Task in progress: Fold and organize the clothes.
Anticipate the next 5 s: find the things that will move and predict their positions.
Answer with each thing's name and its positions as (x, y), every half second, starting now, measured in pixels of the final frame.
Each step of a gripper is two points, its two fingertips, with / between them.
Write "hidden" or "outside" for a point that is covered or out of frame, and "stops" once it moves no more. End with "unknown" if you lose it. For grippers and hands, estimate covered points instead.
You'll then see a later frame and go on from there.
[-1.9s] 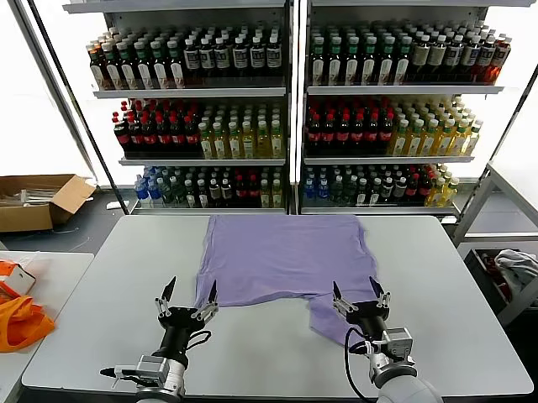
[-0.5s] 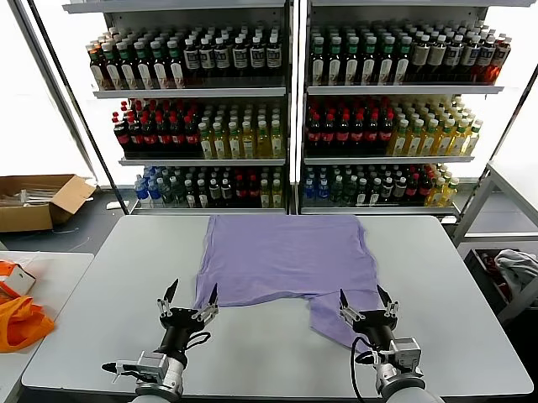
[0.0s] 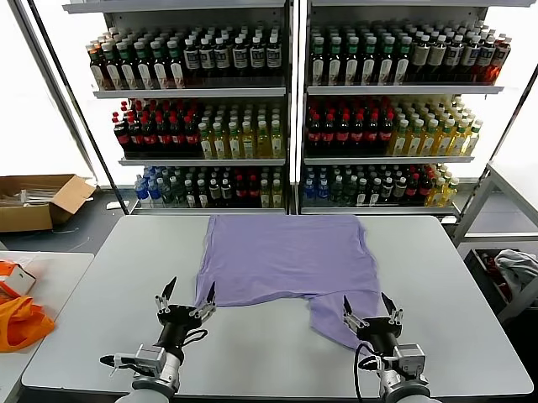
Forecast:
purple T-shirt: (290, 263) (290, 263) (290, 263) (290, 263) (290, 263) (291, 263) (289, 262) (287, 256) (286, 250) (284, 244) (283, 241)
robot's left gripper: (175, 280)/(211, 284) (179, 292)/(213, 297) (178, 299)/(211, 302) (179, 298)/(211, 301) (195, 305)/(208, 306) (203, 306)/(205, 306) (203, 293)/(204, 293) (202, 266)/(203, 266) (203, 249)/(204, 249) (201, 244)/(205, 244) (195, 246)/(215, 246)
robot's right gripper: (384, 298)/(347, 300) (381, 322)/(345, 323) (379, 333)/(343, 333) (376, 335)/(341, 335) (369, 339)/(349, 339) (362, 339)/(359, 339) (364, 312)/(362, 312) (359, 280)/(356, 280) (349, 247)/(347, 247) (344, 238)/(339, 238) (356, 236)/(335, 233)

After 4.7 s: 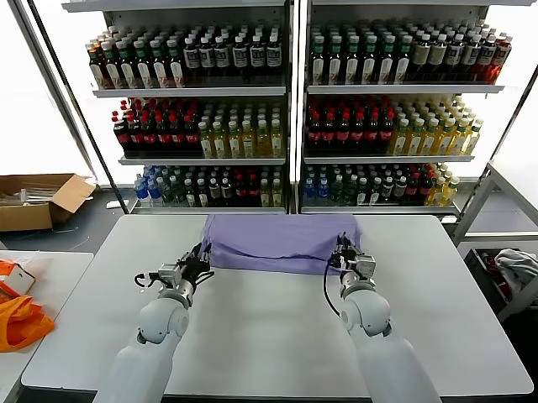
purple T-shirt: (283, 241) (283, 242) (283, 242) (282, 243) (283, 243) (285, 247) (287, 252) (294, 269) (296, 293) (295, 303) (295, 305)
robot's left gripper: (200, 244)/(211, 244) (189, 249)/(216, 250) (186, 256)/(214, 257) (186, 253)/(215, 255) (193, 259)/(214, 260) (200, 262)/(204, 262) (197, 266)/(198, 267) (202, 289)/(204, 290) (192, 328)/(194, 328) (189, 339)/(199, 340) (179, 305)/(211, 309)
robot's right gripper: (348, 236)/(336, 236) (366, 241)/(338, 236) (380, 261)/(350, 256) (378, 268)/(352, 263) (365, 273)/(356, 272) (363, 278)/(360, 278) (369, 284)/(366, 284) (386, 298)/(383, 297) (394, 332)/(391, 332) (406, 337)/(386, 335) (400, 299)/(363, 297)

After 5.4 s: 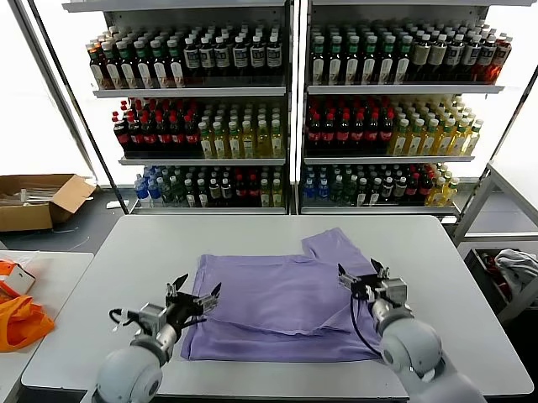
purple T-shirt: (295, 305) (295, 305) (295, 305) (295, 305) (295, 303) (295, 302) (294, 299) (294, 297) (293, 300) (293, 307) (291, 316)
robot's left gripper: (189, 273)/(220, 281) (195, 253)/(222, 260) (193, 249)/(219, 254) (195, 254)/(221, 258) (206, 259)/(220, 261) (215, 260)/(217, 260) (215, 246)/(216, 246) (206, 248)/(208, 248) (203, 260)/(205, 260) (204, 272)/(206, 273) (204, 288)/(206, 288)
robot's right gripper: (370, 257)/(338, 262) (352, 230)/(325, 237) (352, 225)/(327, 232) (352, 232)/(327, 237) (349, 238)/(334, 241) (344, 241)/(342, 242) (346, 228)/(344, 229) (353, 222)/(351, 222) (363, 233)/(361, 233) (370, 254)/(367, 254) (379, 281)/(377, 281)

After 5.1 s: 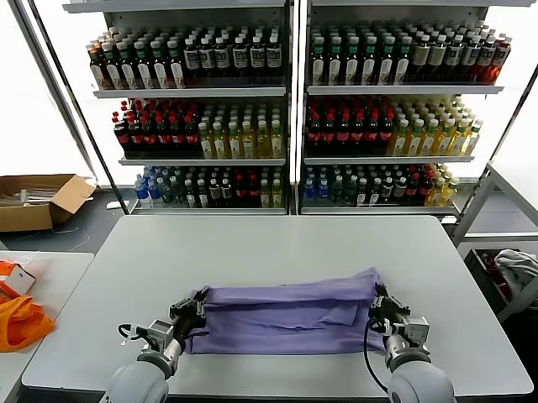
purple T-shirt: (291, 317) (291, 319) (291, 319) (291, 319) (291, 319) (291, 319) (275, 318) (206, 310) (145, 305) (169, 308) (177, 308)
robot's left gripper: (205, 289)/(207, 290) (205, 295)/(208, 296) (199, 289)/(220, 296) (188, 296)/(220, 301) (183, 307)/(215, 307) (193, 311)/(208, 310) (188, 307)/(190, 307) (92, 278)/(95, 278) (70, 270)/(73, 270) (158, 291)/(160, 292) (192, 284)/(194, 284)
robot's right gripper: (379, 286)/(377, 286) (378, 301)/(374, 301) (393, 306)/(370, 304) (409, 290)/(372, 287) (405, 284)/(368, 282) (404, 282)/(367, 281) (405, 278)/(368, 277) (398, 273)/(361, 273) (393, 275)/(356, 275) (394, 279)/(357, 279) (401, 290)/(363, 288)

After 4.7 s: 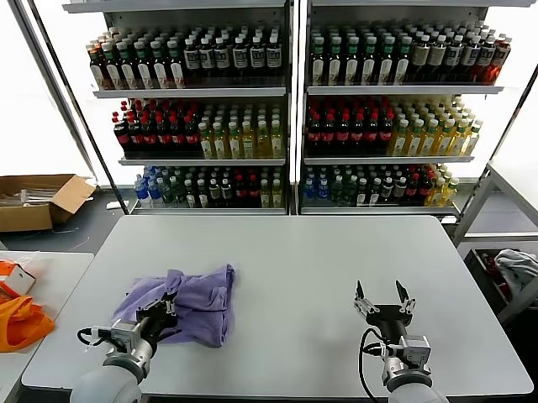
purple T-shirt: (175, 308) (178, 308) (181, 308) (184, 308) (184, 308) (184, 308) (184, 308) (184, 308) (183, 308) (180, 308) (142, 300)
robot's left gripper: (175, 289)/(177, 289) (202, 284)/(204, 284) (214, 287)/(216, 287) (230, 284)/(246, 284) (155, 276)/(188, 273) (113, 296)/(148, 294) (121, 301)/(154, 299) (129, 302)/(160, 300) (137, 304)/(160, 301) (150, 304)/(155, 303) (124, 296)/(126, 296)
robot's right gripper: (398, 283)/(360, 283) (402, 291)/(364, 289) (401, 295)/(363, 294) (397, 294)/(360, 293) (383, 288)/(347, 288) (375, 284)/(340, 286) (373, 288)/(338, 289) (372, 292)/(337, 293) stops

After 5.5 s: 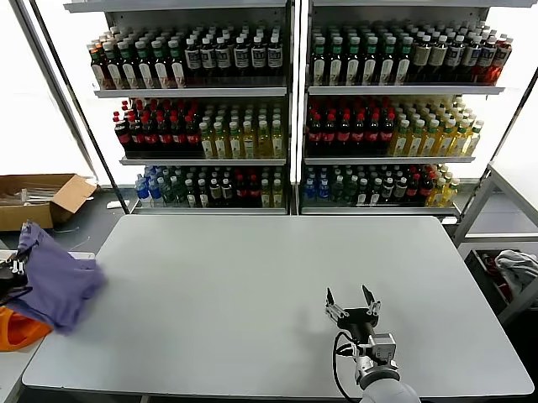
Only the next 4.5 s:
purple T-shirt: (50, 282) (98, 296) (151, 296) (169, 298) (169, 298) (169, 298) (169, 298) (171, 298) (189, 295) (212, 291)
robot's left gripper: (24, 253)/(27, 253) (131, 284)/(133, 285) (191, 283)/(194, 284) (210, 268)/(230, 270) (156, 261)/(190, 260) (124, 279)/(161, 274) (116, 280)/(153, 275) (116, 279)/(154, 274) (118, 280)/(156, 275) (133, 281)/(169, 276)
robot's right gripper: (363, 287)/(329, 289) (371, 292)/(336, 293) (370, 298)/(336, 298) (351, 296)/(318, 296) (287, 293)/(258, 292) (246, 291)/(217, 293) (234, 296)/(206, 297) (223, 298)/(210, 299) (225, 296)/(223, 296) (280, 286)/(278, 287)

